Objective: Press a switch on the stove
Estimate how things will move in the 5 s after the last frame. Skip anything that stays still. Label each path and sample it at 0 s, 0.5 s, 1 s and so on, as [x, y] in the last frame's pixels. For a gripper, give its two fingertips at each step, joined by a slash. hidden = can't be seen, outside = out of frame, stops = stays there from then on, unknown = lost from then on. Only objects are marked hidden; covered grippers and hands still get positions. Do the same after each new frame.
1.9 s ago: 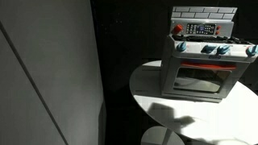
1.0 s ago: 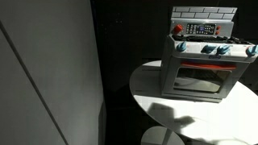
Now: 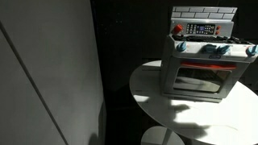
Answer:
black robot gripper: outside outside [253, 18]/[256, 19] [251, 20]/[256, 21] [247, 17]/[256, 17] [240, 15]/[256, 15] [232, 19]/[256, 18] [229, 21]/[253, 21] [228, 22]/[252, 22] [227, 23]/[251, 23] [226, 24]/[249, 24]

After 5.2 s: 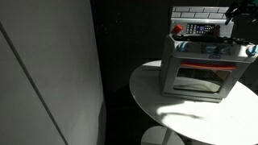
black robot gripper: [226, 24]/[249, 24] [224, 25]/[247, 26] [224, 26]/[246, 27] [223, 27]/[245, 27] [223, 27]/[245, 27] [223, 27]/[244, 29] [222, 27]/[242, 29] [221, 27]/[241, 29] stops

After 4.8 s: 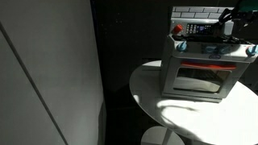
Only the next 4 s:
black robot gripper: [220, 28]/[239, 30] [219, 28]/[239, 30] [219, 28]/[239, 30] [219, 28]/[239, 30] [220, 27]/[241, 30] [225, 24]/[247, 26] [238, 17]/[254, 18] [246, 13]/[256, 14] outside

